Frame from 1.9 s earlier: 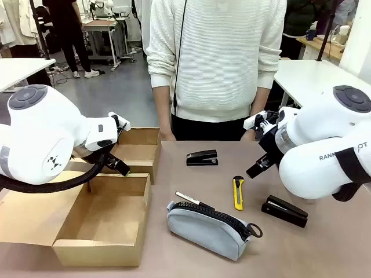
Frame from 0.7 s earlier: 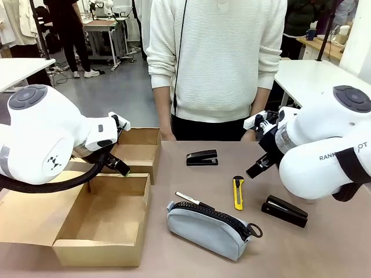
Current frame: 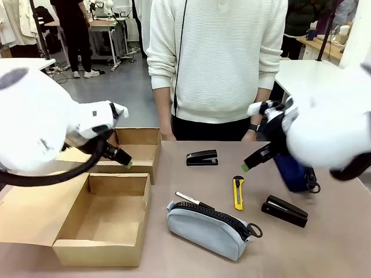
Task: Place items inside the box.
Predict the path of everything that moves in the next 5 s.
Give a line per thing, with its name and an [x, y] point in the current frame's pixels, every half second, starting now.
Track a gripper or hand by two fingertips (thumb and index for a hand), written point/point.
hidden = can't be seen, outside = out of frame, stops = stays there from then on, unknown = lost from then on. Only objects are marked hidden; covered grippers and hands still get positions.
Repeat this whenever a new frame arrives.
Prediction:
navy blue pencil case: [295, 166] [295, 166] [295, 166] [295, 166] [295, 166] [295, 166] [250, 143] [202, 142] [153, 140] [125, 143] [127, 150]
hand on the left: [175, 145]/[170, 152] [176, 145]/[171, 152] [176, 145]/[171, 152] [176, 145]/[171, 152] [176, 145]/[171, 152] [175, 145]/[170, 152] [207, 125]/[203, 131] [174, 128]/[167, 135] [141, 132]/[131, 140] [124, 138]/[114, 146] [128, 153]/[117, 158]
hand on the right: [242, 144]/[246, 152] [242, 144]/[246, 152] [242, 144]/[246, 152] [245, 143]/[250, 150] [265, 138]/[271, 144] [292, 173]/[313, 180] [256, 141]/[274, 148] [250, 142]/[263, 149] [245, 142]/[252, 150] [241, 143]/[245, 151] [241, 144]/[245, 152]
robot's left gripper: [133, 165]/[112, 155] [77, 140]/[68, 142] [0, 156]/outside [4, 151]/[3, 167] stops
robot's right gripper: [265, 159]/[245, 168] [333, 156]/[319, 143] outside outside/[370, 146] outside outside outside outside [309, 143]/[303, 144] [304, 147]/[299, 153] [228, 133]/[228, 155]

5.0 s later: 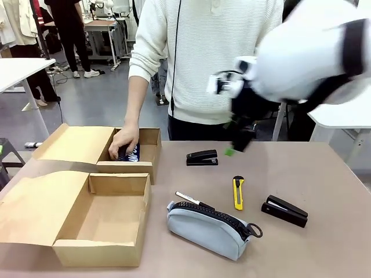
black stapler: [202, 158] [202, 158] [202, 158] [202, 158] [202, 158] [202, 158] [202, 161] [202, 164] [200, 158] [213, 175] [219, 180]
black stapler: [285, 211] [285, 211] [285, 211] [285, 211] [285, 211] [285, 211] [285, 211] [285, 211] [288, 205] [266, 151] hidden
hand on the left: [128, 153]/[117, 158] [133, 151]/[122, 157] [161, 141]/[155, 148] [151, 139]/[147, 147] [148, 140]/[145, 148] [153, 140]/[150, 148] [163, 141]/[159, 149] [168, 141]/[164, 149] [170, 140]/[166, 148] [188, 126]/[185, 134] [220, 117]/[217, 125]
hand on the right: [241, 144]/[245, 152] [238, 144]/[242, 152] [232, 144]/[236, 152] [227, 143]/[231, 151] [227, 143]/[231, 151] [230, 142]/[234, 150] [251, 146]/[256, 154] [279, 209]/[296, 215] [280, 196]/[288, 215] [264, 147]/[277, 152] [238, 121]/[239, 131]
robot's right gripper: [228, 133]/[228, 155] [204, 130]/[203, 153] [199, 138]/[199, 158] [197, 141]/[198, 158] [201, 152]/[202, 166] [201, 161]/[201, 164] [201, 165]/[202, 167] [201, 167]/[202, 172] [200, 162]/[199, 167] [211, 178]/[210, 184] [217, 183]/[217, 190]

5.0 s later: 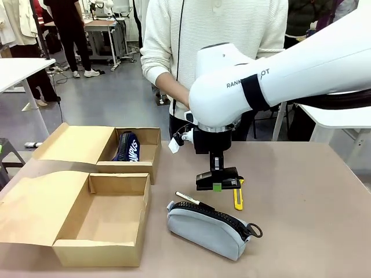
black stapler: [219, 180] [217, 177] [217, 178] [198, 200] [173, 217] [128, 216] [92, 215] [85, 208] [91, 210] [98, 214] [101, 218]
black stapler: hidden [146, 133] [144, 152] [145, 153] [146, 154] [146, 154] [146, 154] hidden hidden hidden hidden
hand on the left: [220, 117]/[217, 125] [152, 134]/[142, 142] [150, 153]/[137, 154] [160, 139]/[153, 144] [167, 128]/[164, 137] [156, 131]/[152, 140] [148, 133]/[144, 142] [148, 136]/[143, 144] [153, 139]/[149, 147] [164, 141]/[159, 149] [166, 141]/[161, 149]
hand on the right: [238, 121]/[239, 131] [235, 133]/[242, 138] [245, 144]/[249, 152] [241, 144]/[245, 152] [236, 144]/[241, 152] [230, 144]/[234, 152] [226, 144]/[231, 152] [228, 144]/[232, 152] [233, 144]/[237, 152] [239, 148]/[244, 156] [233, 174]/[244, 180]
robot's right gripper: [217, 183]/[217, 190] [216, 180]/[216, 188] [216, 182]/[216, 189] [212, 188]/[211, 195] [161, 230]/[147, 237] [98, 223]/[80, 225] [98, 217]/[82, 219] [90, 208]/[74, 208] [99, 211]/[86, 209] [113, 212]/[90, 209] [114, 212]/[86, 208]

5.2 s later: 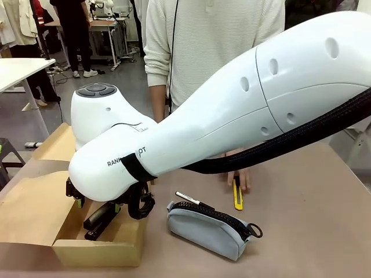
yellow utility knife: [238, 193] hidden hidden hidden hidden [137, 150] [140, 154] stops
white marker with black cap: [195, 202] [195, 202] [195, 202] [195, 202] [195, 202] [195, 202] [195, 202] [195, 202] [195, 202] [195, 198] [195, 194]
hand on the left: [167, 141]/[162, 149] [181, 135]/[177, 143] [200, 128]/[196, 136] [199, 124]/[194, 132] [161, 133]/[152, 141] [140, 149]/[131, 152] [142, 141]/[131, 144] [178, 138]/[173, 144] [203, 140]/[199, 148] [202, 159]/[198, 166] [201, 177]/[197, 184]
hand on the right: [230, 185]/[243, 190] [226, 171]/[236, 176] [221, 144]/[227, 153] [214, 126]/[218, 135] outside outside outside [234, 142]/[239, 150] [234, 142]/[239, 151] [236, 141]/[240, 149] [237, 140]/[241, 147]
robot's left gripper: [1, 152]/[0, 169] [1, 152]/[0, 169] [1, 152]/[0, 169] [1, 152]/[0, 169] [1, 152]/[0, 168] [1, 152]/[0, 169] [1, 152]/[0, 169] [1, 152]/[0, 168] outside outside outside
robot's right gripper: [116, 211]/[84, 206] [115, 210]/[82, 205] [114, 210]/[81, 205] [113, 210]/[78, 205] [167, 210]/[130, 200] [182, 209]/[148, 193] [207, 188]/[178, 167] [258, 171]/[241, 139] [221, 191]/[195, 167] [303, 172]/[299, 135] [367, 174]/outside

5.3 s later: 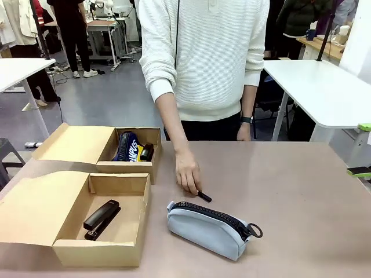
white marker with black cap: [195, 191] [177, 148] [134, 145] [141, 155] stops
light blue pencil case: [210, 230] [210, 230] [210, 230] [210, 230] [210, 230] [210, 230] [210, 230] [210, 230] [210, 230] [210, 229] [217, 227]
cardboard box with hinged lid: [104, 150] [104, 150] [104, 150] [104, 150] [104, 150] [104, 150] [104, 150] [104, 150] [104, 150] [104, 150] [110, 143]
hand on the left: [200, 189]/[196, 195] [183, 146]/[179, 154] [141, 138]/[137, 146] [158, 132]/[150, 141] [178, 122]/[179, 130] [159, 133]/[157, 141] [148, 140]/[144, 148] [150, 140]/[146, 148] [151, 136]/[146, 143] [124, 118]/[121, 127] [104, 105]/[107, 114]
hand on the right: [238, 139]/[242, 146] [236, 141]/[240, 148] [234, 142]/[238, 151] [233, 143]/[237, 151] [231, 143]/[236, 151] [229, 142]/[233, 150] [227, 141]/[232, 149] outside [164, 120]/[162, 127] [109, 131]/[103, 145] [83, 136]/[77, 153]
robot's right gripper: [351, 172]/[361, 129] [353, 171]/[364, 128] [344, 179]/[352, 138] [252, 226]/[236, 219] [244, 215]/[227, 222] [220, 192]/[199, 201] [216, 216]/[195, 229] [214, 226]/[198, 236] [209, 232]/[204, 236] [208, 233]/[204, 235] [210, 232]/[208, 233]

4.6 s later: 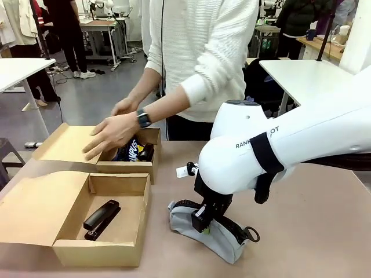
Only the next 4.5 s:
light blue pencil case: [210, 229] [219, 226] [238, 211] [238, 220] [237, 221] [234, 216] [220, 209] [109, 194] [114, 191] [95, 203]
cardboard box with hinged lid: [104, 150] [111, 141] [129, 145] [129, 152] [129, 153] [129, 153] [129, 153] [129, 153] [129, 153] hidden
hand on the left: [115, 113]/[112, 122] [101, 103]/[106, 112] [137, 100]/[123, 109] [157, 122]/[150, 120] [160, 128]/[153, 129] [162, 119]/[159, 123] [154, 140]/[149, 147] [151, 140]/[147, 148] stops
hand on the right: [91, 134]/[83, 151] [81, 136]/[75, 153] [125, 120]/[107, 142] [148, 147]/[149, 151] [152, 155]/[153, 157] [165, 148]/[170, 155] [219, 139]/[221, 146] outside outside outside
robot's right gripper: [207, 233]/[205, 235] [213, 231]/[211, 231] [226, 212]/[224, 211] [225, 221]/[222, 220] [225, 223]/[223, 222] [223, 218]/[220, 217] [209, 211]/[206, 209] [104, 194]/[101, 192] [112, 191]/[109, 189] [98, 194]/[96, 192]

